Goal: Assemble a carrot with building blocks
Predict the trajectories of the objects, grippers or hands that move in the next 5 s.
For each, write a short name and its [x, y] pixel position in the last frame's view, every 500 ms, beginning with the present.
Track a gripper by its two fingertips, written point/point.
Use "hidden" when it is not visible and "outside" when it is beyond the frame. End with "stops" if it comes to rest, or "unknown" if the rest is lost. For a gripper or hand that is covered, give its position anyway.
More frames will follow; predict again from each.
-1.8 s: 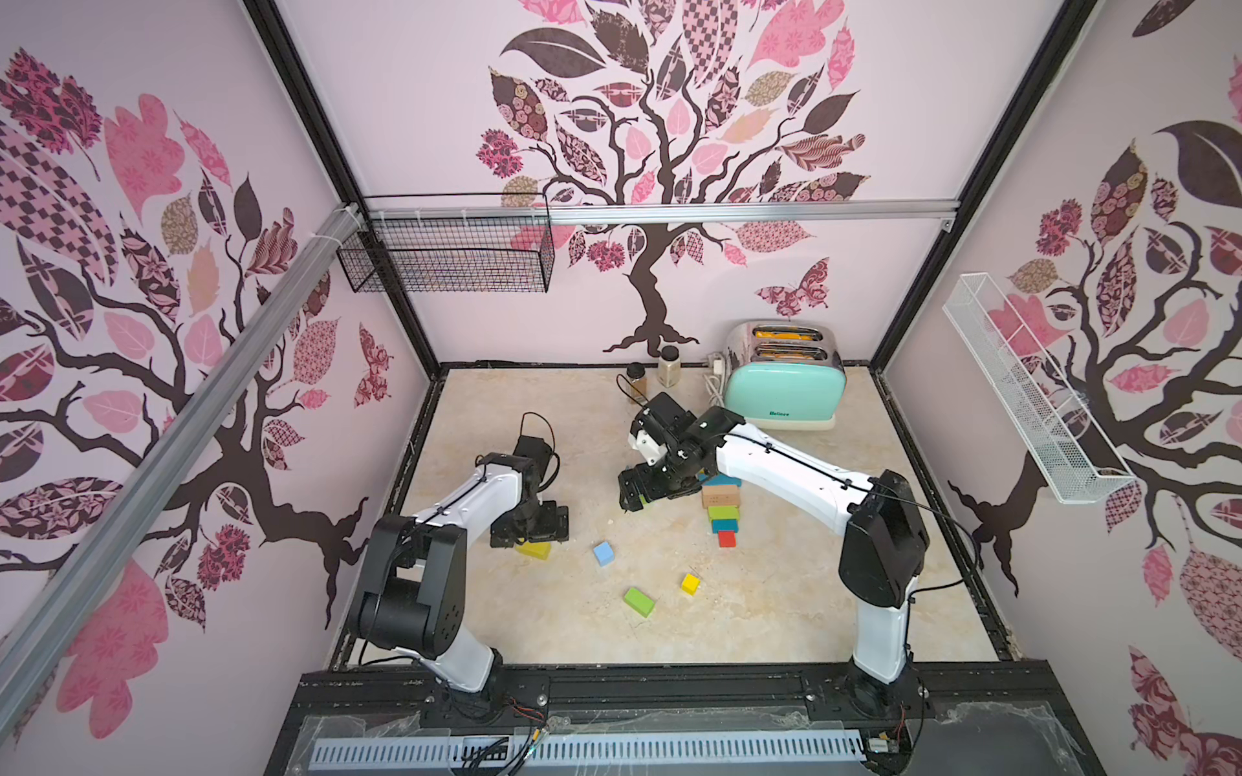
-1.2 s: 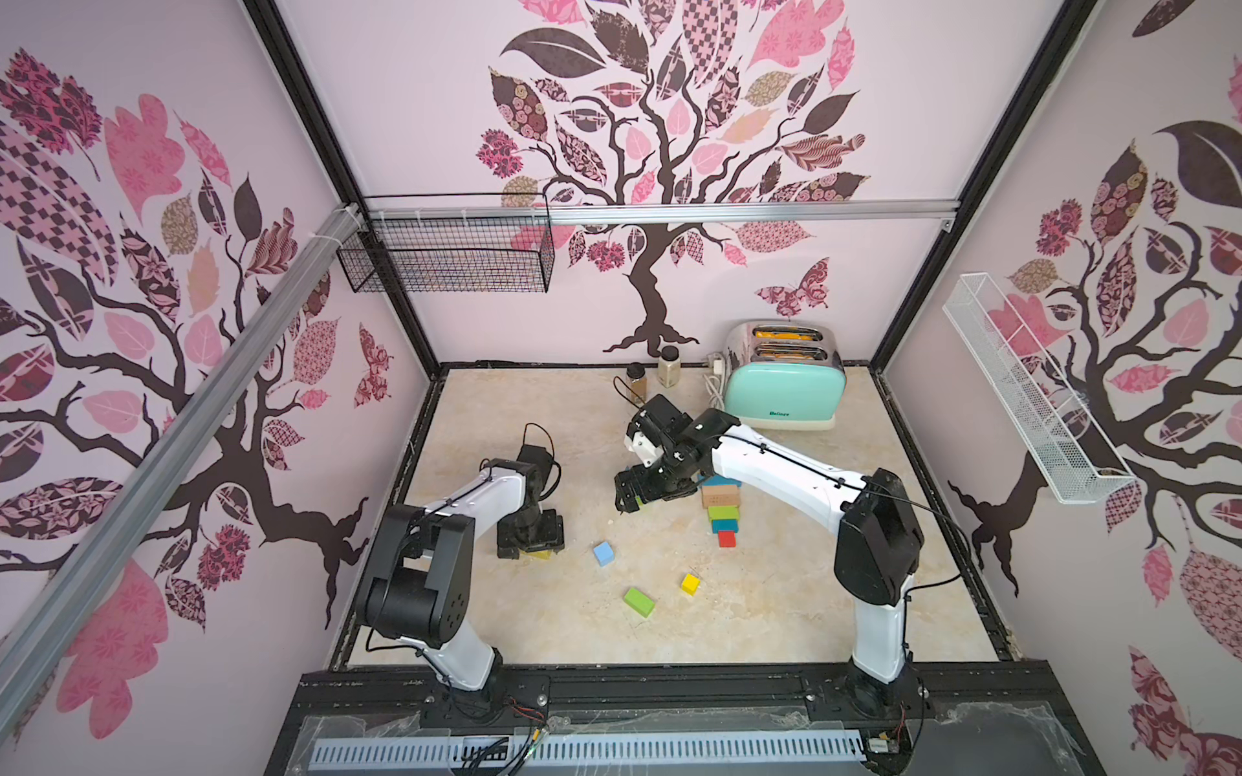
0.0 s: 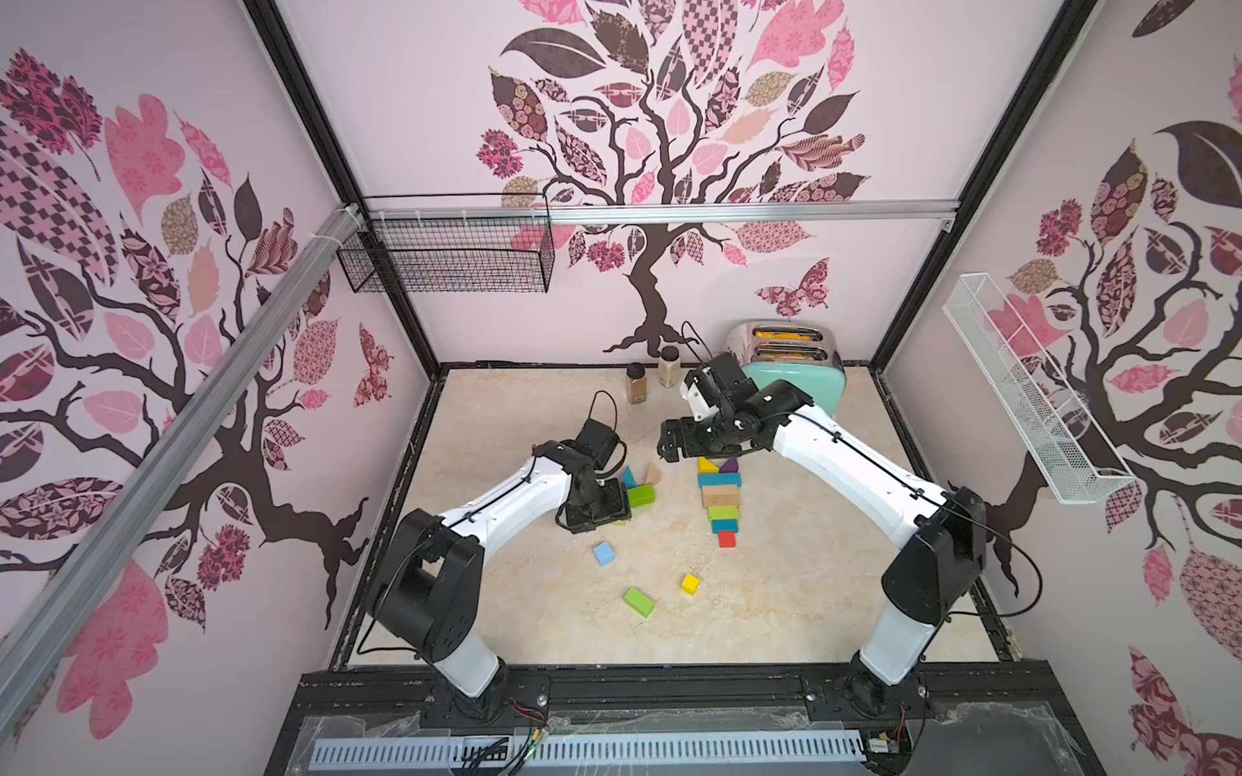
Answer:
long yellow block: [605, 516] [635, 518] [640, 508] [639, 504] hidden hidden hidden hidden hidden hidden hidden
short green block: [639, 601] [639, 601] [639, 601] [639, 601] [639, 601] [639, 601] hidden hidden hidden hidden [637, 522]
robot's left gripper: [596, 526]/[627, 516] [621, 526]/[651, 518] [626, 512]/[655, 503] [618, 512]/[660, 501] [582, 489]/[626, 473] [541, 490]/[587, 471] [542, 506]/[588, 487] [539, 504]/[584, 484] stops
robot's right gripper: [657, 452]/[701, 450] [660, 466]/[703, 463] [664, 469]/[707, 466] [662, 471]/[705, 469] [650, 496]/[688, 485] [633, 602]/[655, 578] [632, 609]/[647, 592] [630, 558]/[638, 549] [624, 537]/[631, 528] [625, 527]/[636, 511] [615, 518]/[632, 499]

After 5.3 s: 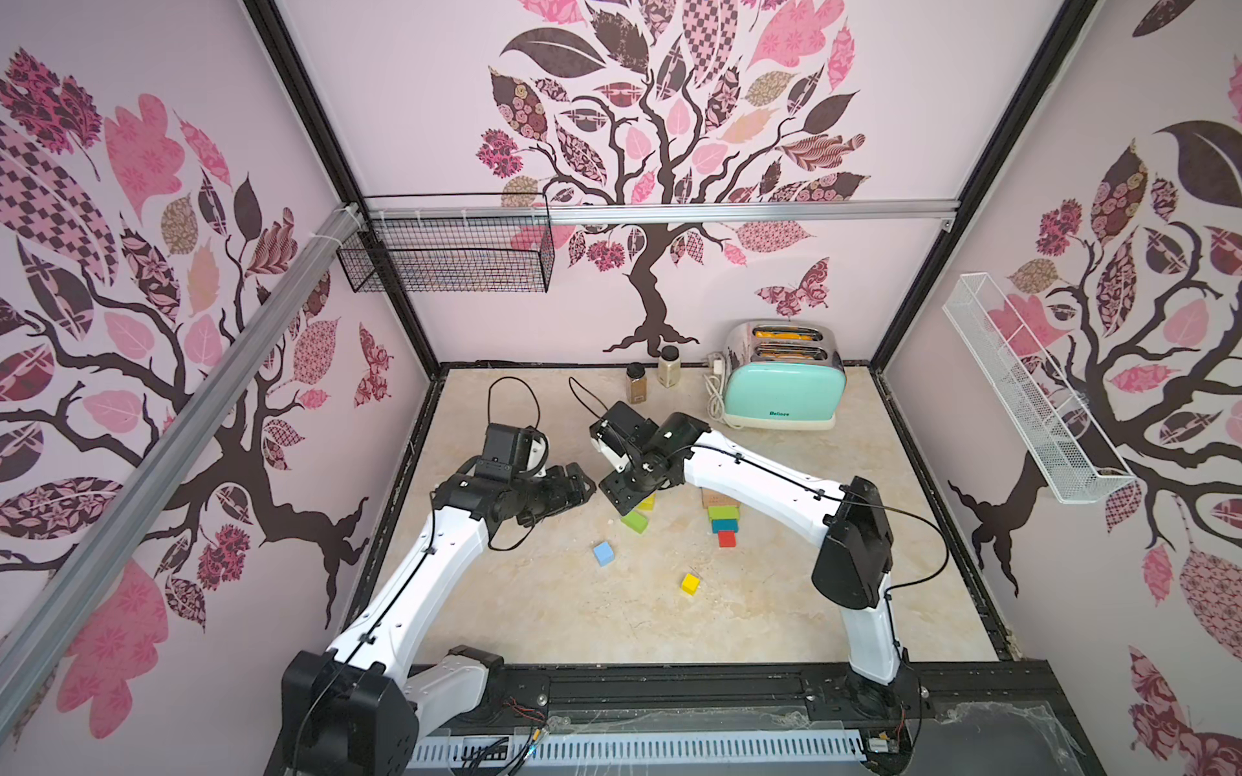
light blue block: [603, 553] [603, 553] hidden hidden hidden hidden hidden hidden [635, 524] stops
robot's left gripper: [559, 504]/[596, 489] [574, 541]/[615, 540] [586, 550]/[616, 562] [591, 557]/[605, 563] [606, 549]/[620, 552] [626, 543]/[640, 546] [626, 533]/[640, 535] [616, 534]/[647, 539] [587, 509]/[633, 505] [565, 512]/[612, 499] [564, 520]/[610, 506]
robot's right gripper: [613, 500]/[641, 477] [637, 491]/[681, 474] [647, 514]/[691, 496] [646, 511]/[689, 494] [647, 512]/[691, 495] [651, 514]/[695, 497] [654, 513]/[698, 496] [655, 511]/[699, 494] [668, 525]/[706, 512] [668, 583]/[695, 567] [682, 590]/[700, 578]

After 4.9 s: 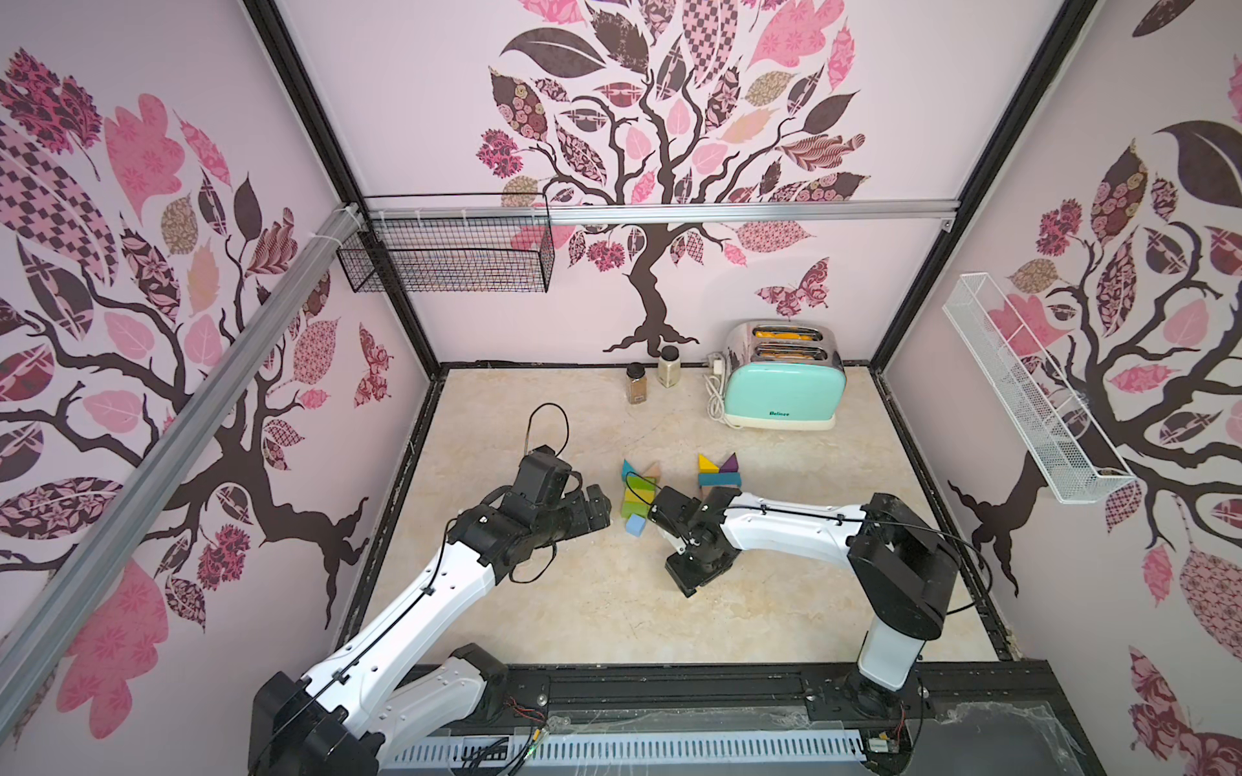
robot's left gripper: [564, 520]/[610, 506] [561, 523]/[607, 508] [554, 525]/[600, 510] [553, 529]/[599, 517] [556, 531]/[602, 520] [559, 528]/[606, 519] [562, 526]/[608, 516] [564, 521]/[610, 510] [575, 524]/[614, 512] [580, 551]/[618, 536] [581, 550]/[620, 536]
robot's right gripper: [680, 590]/[703, 575] [681, 584]/[691, 577] [637, 563]/[648, 561] [626, 545]/[637, 545] [632, 538]/[643, 539] [633, 532]/[647, 533] [627, 533]/[651, 534] [630, 519]/[659, 518] [673, 512]/[675, 512] [658, 536]/[658, 536] [648, 538]/[648, 538]

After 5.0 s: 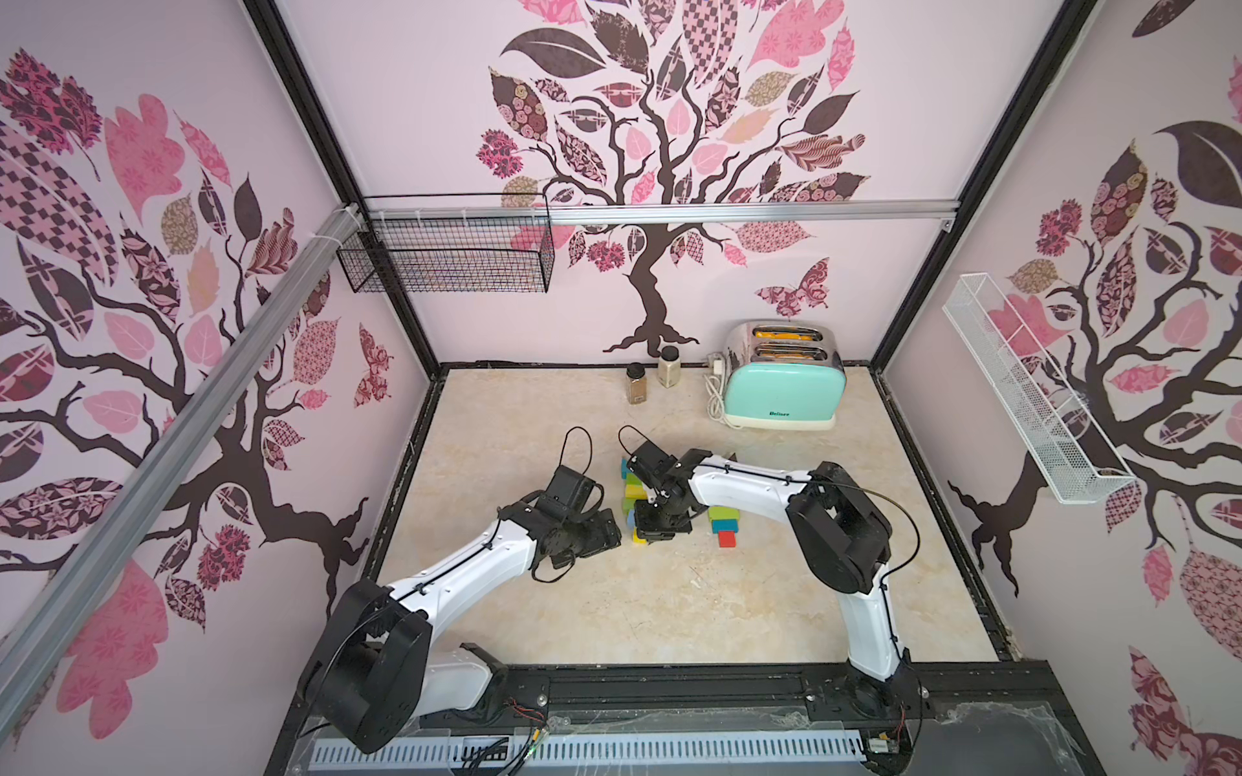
robot's left gripper: [581, 550]/[620, 536] [581, 553]/[620, 538] [581, 554]/[621, 540] [581, 553]/[622, 539] [580, 552]/[623, 538] [587, 560]/[628, 552] [593, 547]/[635, 539] [595, 544]/[637, 537] [585, 547]/[628, 537] [578, 526]/[618, 514] [576, 516]/[615, 505]
robot's right gripper: [648, 539]/[648, 539] [644, 539]/[645, 539] [644, 538]/[644, 538] [647, 536]/[652, 536] [653, 492]/[682, 489] [660, 486]/[707, 480] [659, 486]/[706, 479] [662, 490]/[709, 484] [658, 493]/[704, 487] [651, 492]/[693, 487] [647, 492]/[692, 487]

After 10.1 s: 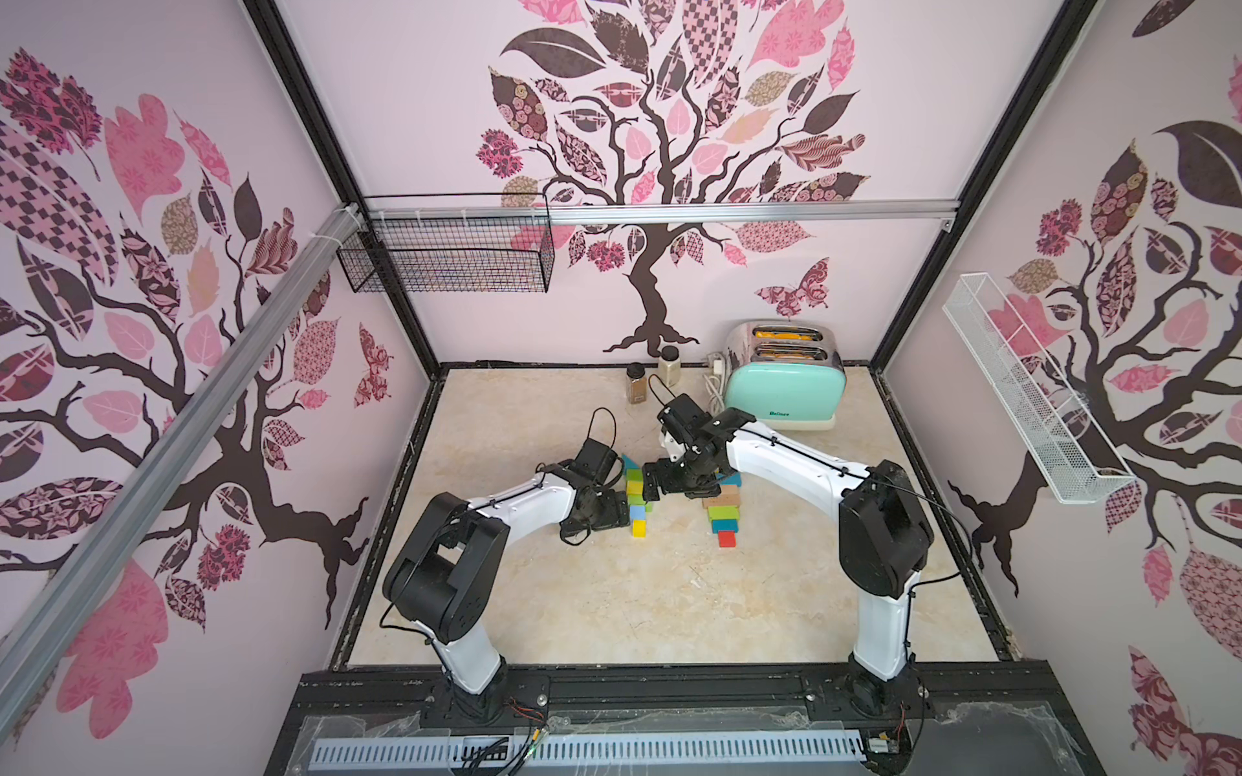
robot's left gripper: [584, 526]/[624, 518] [588, 521]/[628, 515] [587, 521]/[628, 514] [579, 518]/[621, 510] [583, 557]/[627, 550] [590, 546]/[633, 540] [592, 540]/[636, 534] [587, 544]/[631, 538] [587, 505]/[635, 500] [556, 475]/[605, 467] [520, 472]/[571, 465]
robot's right gripper: [645, 497]/[687, 495] [644, 497]/[687, 495] [643, 498]/[686, 495] [649, 506]/[692, 503] [654, 496]/[698, 494] [655, 501]/[700, 498] [655, 501]/[700, 498] [656, 501]/[700, 498] [666, 491]/[711, 485] [723, 441]/[773, 442] [801, 446]/[848, 457]

